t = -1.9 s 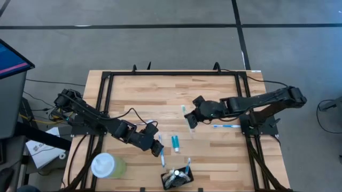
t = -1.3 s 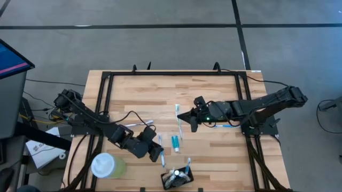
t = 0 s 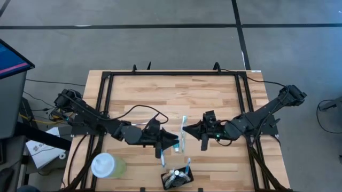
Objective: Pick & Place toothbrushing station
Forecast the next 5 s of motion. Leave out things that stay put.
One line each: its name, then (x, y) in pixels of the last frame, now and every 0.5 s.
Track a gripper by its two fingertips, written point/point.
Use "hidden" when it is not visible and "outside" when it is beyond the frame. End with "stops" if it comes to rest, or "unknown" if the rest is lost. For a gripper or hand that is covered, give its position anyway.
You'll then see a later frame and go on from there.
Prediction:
pale green wrapped toothbrush: (183, 134) (186, 137) (183, 140) (181, 141) (180, 139) (179, 135) (178, 133) (178, 135) (175, 140) (173, 154) (175, 172)
robot's left gripper: (178, 138)/(179, 142) (178, 142)/(178, 150) (179, 138)/(179, 146) (178, 139)/(177, 147) (177, 135)/(177, 141) (179, 129)/(180, 134) (180, 127)/(181, 131) (180, 129)/(180, 130) (178, 136)/(178, 137) (166, 148)/(166, 149) (176, 175)/(176, 176)
robot's right gripper: (183, 128)/(183, 128) (187, 134)/(187, 134) (181, 137)/(181, 137) (181, 136)/(181, 136) (181, 135)/(181, 135) (179, 129)/(179, 129) (178, 125)/(178, 125) (177, 126)/(177, 126) (179, 138)/(180, 132) (182, 146)/(183, 136) (190, 151)/(190, 140)

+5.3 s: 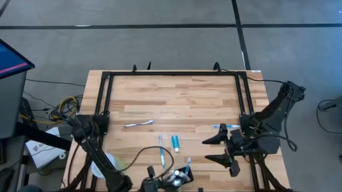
robot's left gripper: (179, 182)/(180, 184) (175, 183)/(176, 184) (175, 191)/(175, 191) (179, 189)/(179, 190) (172, 181)/(172, 182) (171, 178)/(171, 179) (170, 177)/(171, 179) (172, 179)/(172, 181) (171, 179)/(173, 185) (173, 184)/(175, 190) (172, 183)/(174, 188)
robot's right gripper: (204, 156)/(202, 143) (211, 163)/(207, 149) (210, 163)/(207, 149) (210, 163)/(207, 149) (210, 163)/(207, 149) (209, 163)/(207, 149) stops

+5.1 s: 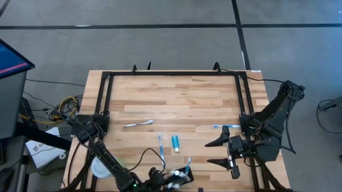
black toothbrush holder: (177, 178) (178, 179) (177, 178) (172, 173) stops
robot's left gripper: (172, 183)/(174, 188) (173, 185)/(175, 191) (166, 183)/(169, 191) (163, 189)/outside (159, 179)/(160, 182) (158, 160)/(158, 160) (165, 153)/(165, 153) (166, 155)/(166, 155) (170, 154)/(170, 154) (176, 159)/(176, 159) (177, 158)/(177, 158)
robot's right gripper: (207, 161)/(205, 147) (207, 160)/(205, 146) (207, 160)/(205, 146) (207, 159)/(205, 146) (206, 157)/(205, 145) (204, 154)/(205, 146) (203, 144)/(203, 144) (196, 131)/(196, 131) (191, 139)/(191, 139) (187, 147)/(187, 147) (187, 148)/(187, 148)

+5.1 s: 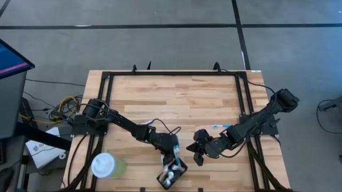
robot's left gripper: (177, 159)/(177, 159) (178, 160)/(178, 160) (181, 164)/(181, 164) (180, 167)/(180, 167) (181, 162)/(181, 162) (180, 151)/(180, 151) (175, 142)/(175, 142) (168, 136)/(168, 138) stops
robot's right gripper: (186, 148)/(186, 148) (182, 151)/(182, 151) (182, 150)/(182, 150) (195, 129)/(195, 129) (219, 123)/(220, 122) (219, 132)/(220, 125) (221, 130)/(223, 123) (218, 131)/(220, 124) (218, 129)/(221, 122) (219, 130)/(220, 127) (217, 128)/(218, 128)

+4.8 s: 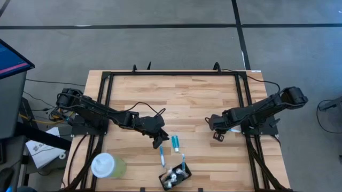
blue and white wrapped toothbrush: (227, 129) (222, 131) (209, 126) (196, 120) (190, 122) (187, 125) (189, 136) (196, 151) (193, 161) (189, 163) (187, 164)
robot's left gripper: (168, 136)/(169, 139) (168, 135)/(169, 138) (169, 135)/(170, 138) (171, 133)/(172, 136) (175, 131)/(176, 134) (178, 130)/(178, 133) (176, 141)/(176, 145) (173, 152)/(173, 152) stops
robot's right gripper: (219, 129)/(220, 128) (212, 126)/(212, 126) (200, 119)/(200, 119) (189, 116)/(189, 116) (182, 112)/(182, 112) (180, 115)/(180, 115) (188, 130)/(188, 130) (197, 151)/(197, 151) (189, 163)/(189, 163) (190, 161)/(190, 161) (186, 163)/(186, 163)

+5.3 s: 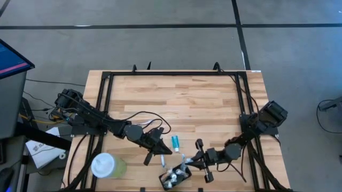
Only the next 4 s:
robot's left gripper: (172, 154)/(172, 154) (172, 154)/(172, 154) (172, 154)/(172, 154) (172, 154)/(172, 154) (172, 154)/(172, 154) (171, 154)/(171, 154) (175, 144)/(175, 144) (173, 141)/(173, 141) (164, 144)/(164, 144)
robot's right gripper: (185, 162)/(185, 162) (184, 162)/(184, 162) (183, 162)/(183, 162) (181, 165)/(181, 165) (181, 166)/(181, 163) (184, 169)/(183, 162) (190, 164)/(189, 157) (194, 149)/(194, 145) (192, 139)/(192, 136)

